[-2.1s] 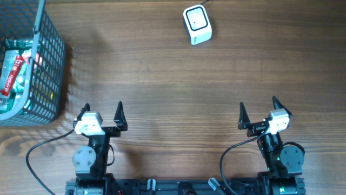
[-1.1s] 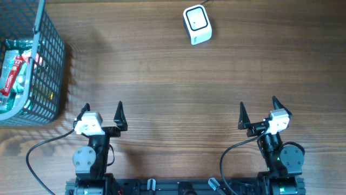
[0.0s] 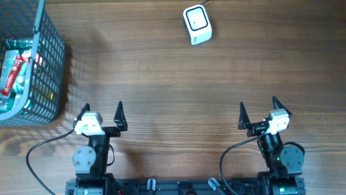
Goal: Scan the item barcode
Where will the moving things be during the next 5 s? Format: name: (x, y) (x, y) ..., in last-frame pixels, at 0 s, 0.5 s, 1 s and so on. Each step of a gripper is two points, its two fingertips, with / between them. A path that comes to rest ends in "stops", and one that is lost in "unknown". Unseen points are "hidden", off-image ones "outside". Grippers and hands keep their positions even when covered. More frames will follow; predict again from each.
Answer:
small yellow bottle with silver cap: (23, 83) (23, 83) (23, 83) hidden (23, 83) (23, 83) (23, 84) (23, 86) (24, 88) (44, 62) (85, 42)
robot's left gripper: (91, 103)/(119, 102) (93, 102)/(121, 102) (81, 101)/(113, 102) (86, 46)/(117, 44) outside outside/(14, 68) (10, 91)/(26, 74) (20, 94)/(31, 81) (21, 89)/(28, 82) outside (73, 33)/(83, 29)

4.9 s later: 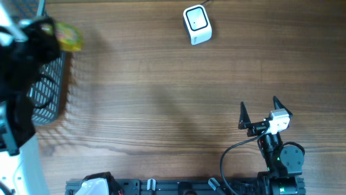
small yellow bottle with silver cap: (64, 36) (170, 67) (215, 90) hidden hidden (219, 88) stops
robot's left gripper: (39, 25)/(50, 20) (165, 48)/(174, 47) (215, 73)/(221, 72) (216, 78)/(225, 78) (213, 81)/(240, 81) (189, 36)/(221, 36) outside outside/(14, 38) (20, 66)/(39, 49) (31, 68)/(45, 56) (30, 64)/(41, 56)

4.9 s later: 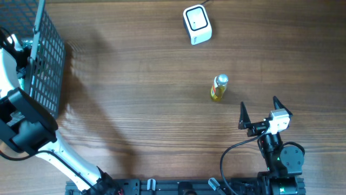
small round jar with green lid: (37, 64) hidden hidden (184, 103) (187, 102) stops
robot's left gripper: (35, 67)/(45, 59) outside (110, 63)/(126, 59) (177, 96)/(191, 96) (183, 96)/(196, 95) (177, 97)/(203, 95) (179, 88)/(206, 86) (176, 83)/(203, 82) (125, 55)/(156, 53) outside/(36, 20) outside/(0, 61)

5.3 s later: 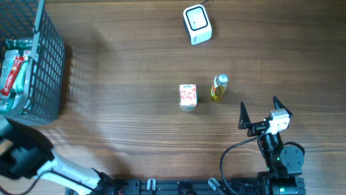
flat green 3M package: (17, 76) (17, 76) (17, 76) (17, 76) (17, 76) (18, 76) (18, 76) (16, 77) (10, 74) (16, 63) (75, 56)
red stick sachet: (12, 76) (12, 76) (12, 76) (12, 76) (12, 76) (15, 75) (19, 74) (15, 75) (6, 75) (12, 66) (70, 63)
mint green soft packet: (19, 79) (19, 79) (19, 79) (19, 79) (19, 79) (21, 78) (23, 78) (20, 80) (13, 82) (8, 76) hidden
robot's left gripper: outside outside/(16, 50) (14, 74)/(38, 72) (16, 75)/(33, 74) (12, 74)/(37, 72) (14, 76)/(37, 73) (19, 71)/(45, 67) (10, 80)/(35, 73) (15, 83)/(17, 83) outside (87, 41)/(90, 41)

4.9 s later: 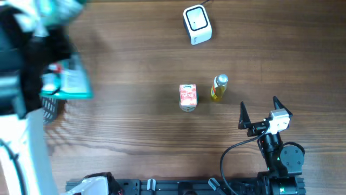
flat green 3M package: (61, 49) (132, 84) (128, 95) (124, 102) (124, 102) (124, 102) (124, 102) (131, 100) (139, 98) (143, 97) (146, 97)
red stick sachet: (55, 57) (129, 87) (124, 95) (121, 103) (123, 106) (123, 106) (123, 106) (129, 105) (135, 103) (139, 103) (142, 102)
mint green soft packet: hidden hidden hidden hidden hidden hidden (126, 86) (134, 84) (142, 83) (147, 83) (151, 83)
robot's left gripper: (58, 31)/(61, 30) (130, 79)/(132, 78) (122, 94)/(143, 88) (121, 86)/(147, 85) (118, 89)/(144, 85) (82, 92)/(103, 78) (100, 104)/(102, 103) (123, 93)/(127, 91) (105, 83)/(106, 83) (120, 90)/(122, 89) (124, 89)/(127, 89)

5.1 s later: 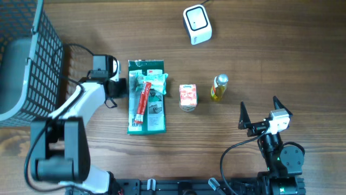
robot's left gripper: (119, 89)/(122, 89) (33, 39)/(51, 31) (32, 63)/(64, 51) (32, 67)/(64, 54) stops
robot's right gripper: (243, 103)/(272, 97) (243, 103)/(272, 97) (243, 103)/(272, 97) (243, 103)/(272, 97) (243, 103)/(272, 97) (243, 103)/(272, 97) (245, 102)/(275, 98) (260, 107)/(295, 102) (243, 99)/(271, 95) (234, 99)/(260, 98) (230, 94)/(254, 96)

